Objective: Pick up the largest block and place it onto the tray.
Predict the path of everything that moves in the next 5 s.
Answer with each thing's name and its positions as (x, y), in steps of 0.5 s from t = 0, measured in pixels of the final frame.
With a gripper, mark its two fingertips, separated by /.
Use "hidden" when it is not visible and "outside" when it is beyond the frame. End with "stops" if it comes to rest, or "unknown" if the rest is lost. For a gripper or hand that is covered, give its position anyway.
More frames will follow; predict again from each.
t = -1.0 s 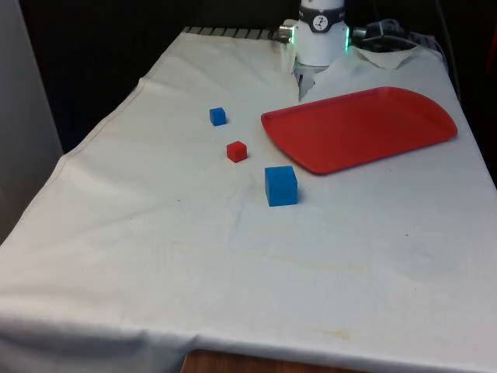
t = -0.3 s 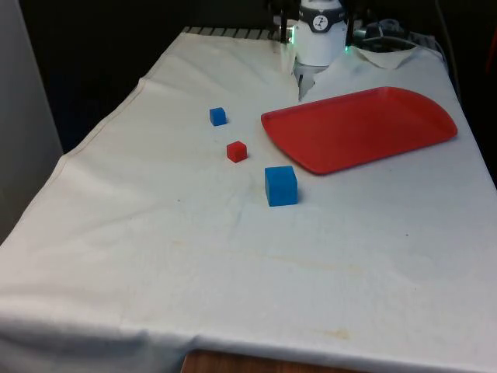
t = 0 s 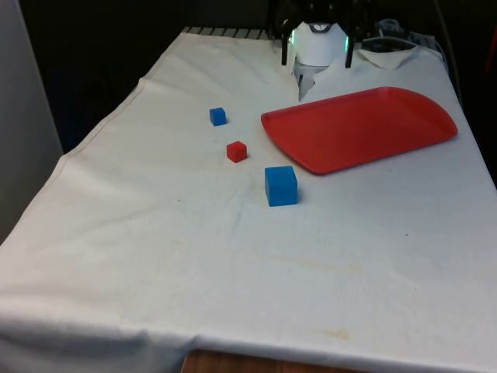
large blue cube: (281, 186) (281, 186) (281, 186) (281, 186) (281, 186) (281, 186) (283, 186) (284, 184) (288, 156) (295, 126) (313, 106)
black robot gripper: (283, 64)/(348, 68) (283, 96)/(346, 99) (276, 123)/(335, 121) (273, 152)/(329, 149) (262, 171)/(317, 168) (258, 188)/(310, 184) (269, 193)/(301, 190) (269, 190)/(301, 188) (272, 162)/(305, 160) (279, 132)/(313, 128) (297, 113)/(330, 108)

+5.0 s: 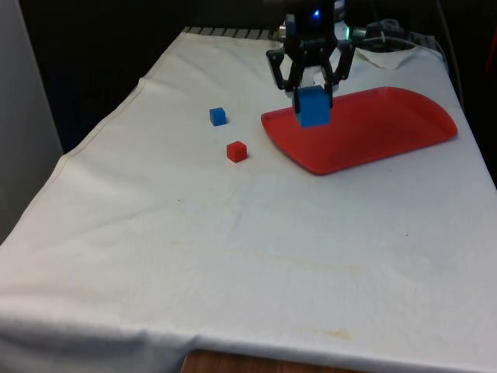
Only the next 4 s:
large blue cube: (313, 106) (331, 99) (343, 104) (340, 118) (337, 128) stops
black robot gripper: (297, 113)/(330, 108) (317, 106)/(348, 101) (331, 112)/(359, 105) (328, 126)/(354, 119) (324, 131)/(355, 124) (319, 129)/(359, 121) (315, 124)/(358, 118) (318, 115)/(364, 108) (318, 111)/(369, 104)

